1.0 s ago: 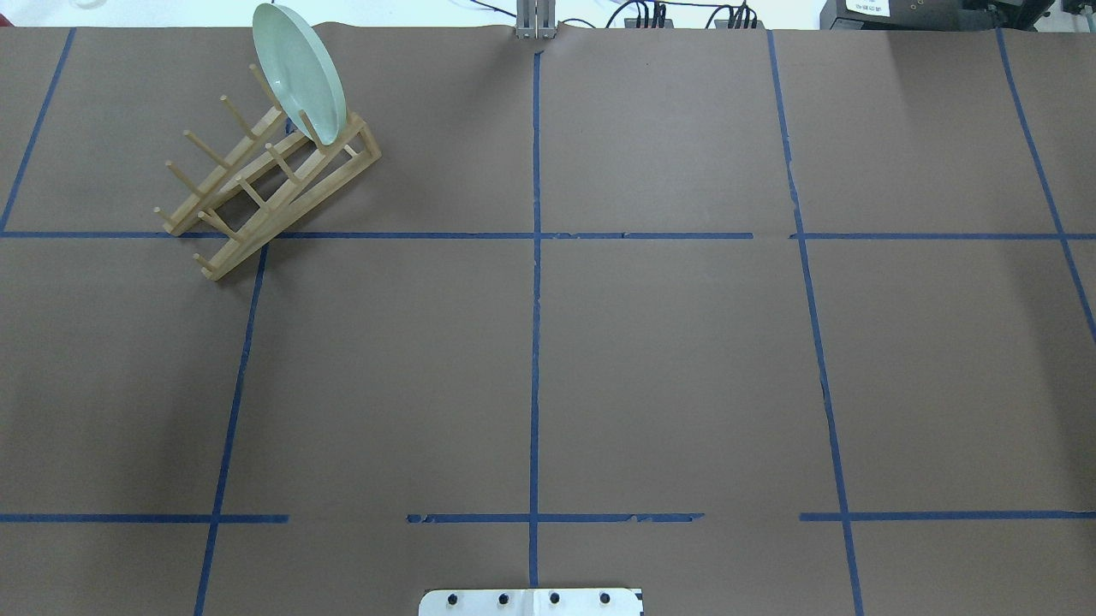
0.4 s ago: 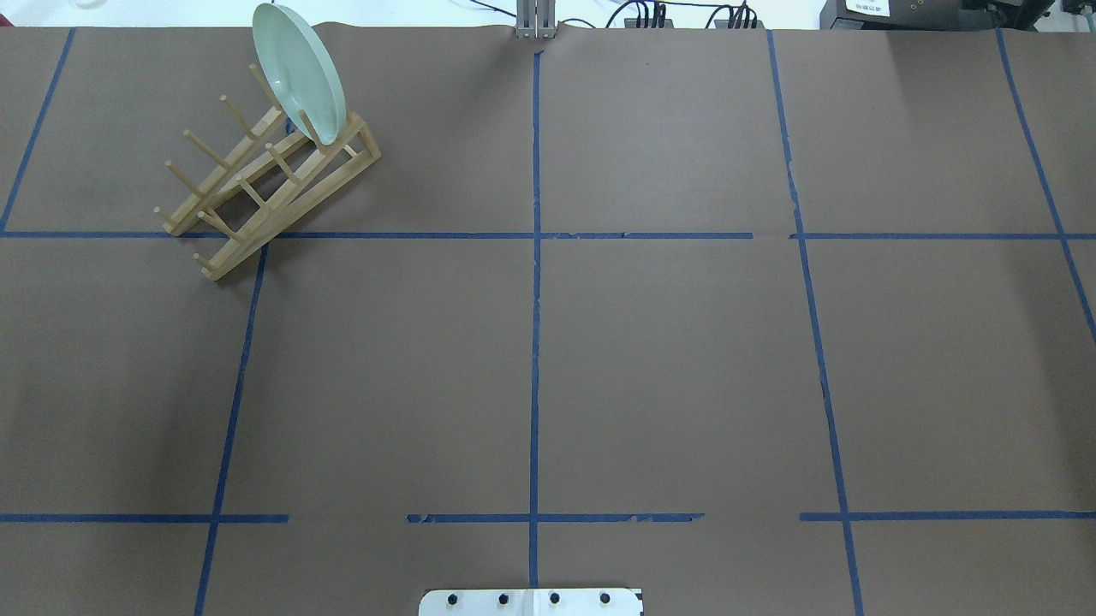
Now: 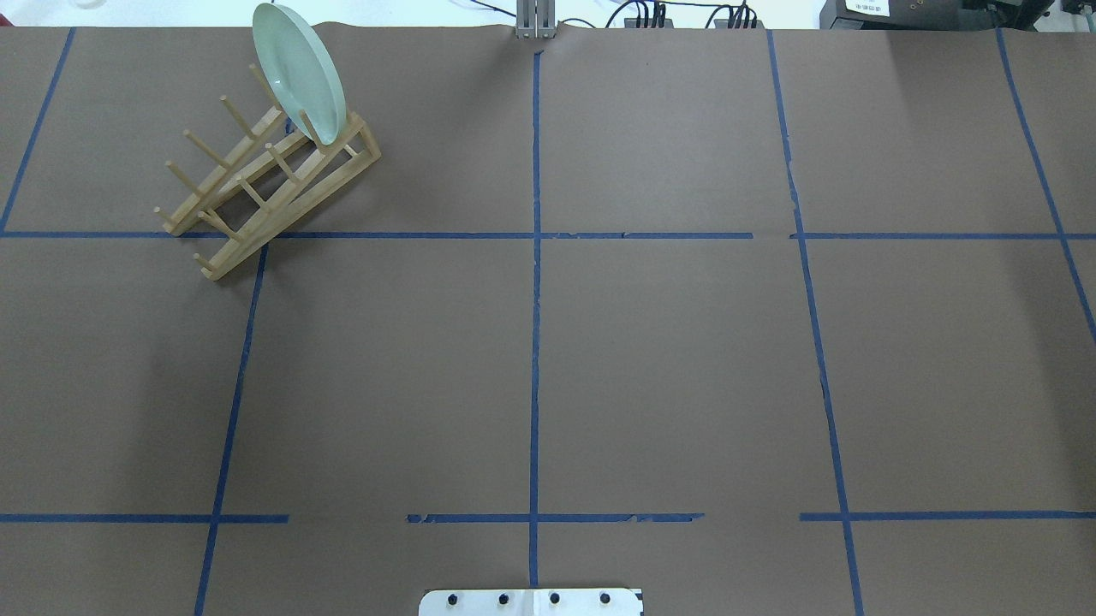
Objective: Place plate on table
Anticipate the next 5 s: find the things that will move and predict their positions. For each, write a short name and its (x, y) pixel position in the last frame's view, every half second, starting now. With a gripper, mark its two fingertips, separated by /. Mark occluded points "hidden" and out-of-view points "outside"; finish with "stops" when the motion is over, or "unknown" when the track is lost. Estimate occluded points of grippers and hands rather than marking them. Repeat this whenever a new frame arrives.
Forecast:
pale green plate: (298, 74) (298, 74) (298, 74) (298, 74) (298, 72) (298, 70) (300, 57) (305, 31) (310, 6) (331, 119) (353, 236)
black robot gripper: outside (138, 61)/(86, 91) (218, 38)/(180, 65) (254, 36)/(225, 65) (271, 30)/(245, 56) (285, 18)/(261, 40) (293, 12)/(269, 31) outside outside outside outside

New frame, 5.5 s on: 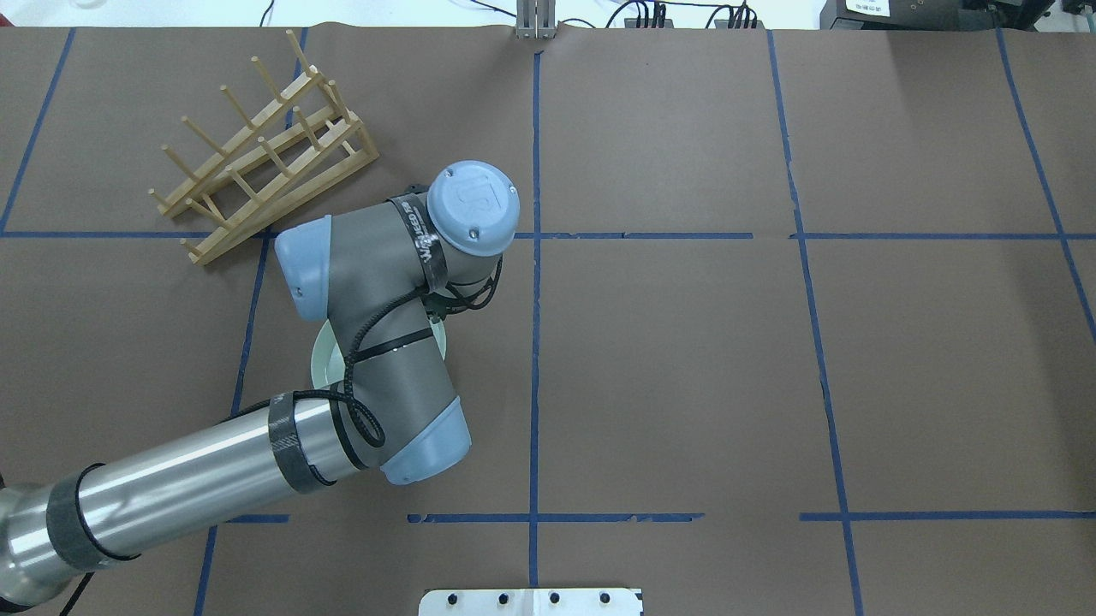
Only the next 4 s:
black robot gripper: (425, 320)/(411, 313) (440, 292)/(389, 279) (331, 146)/(246, 143) outside outside outside outside outside outside

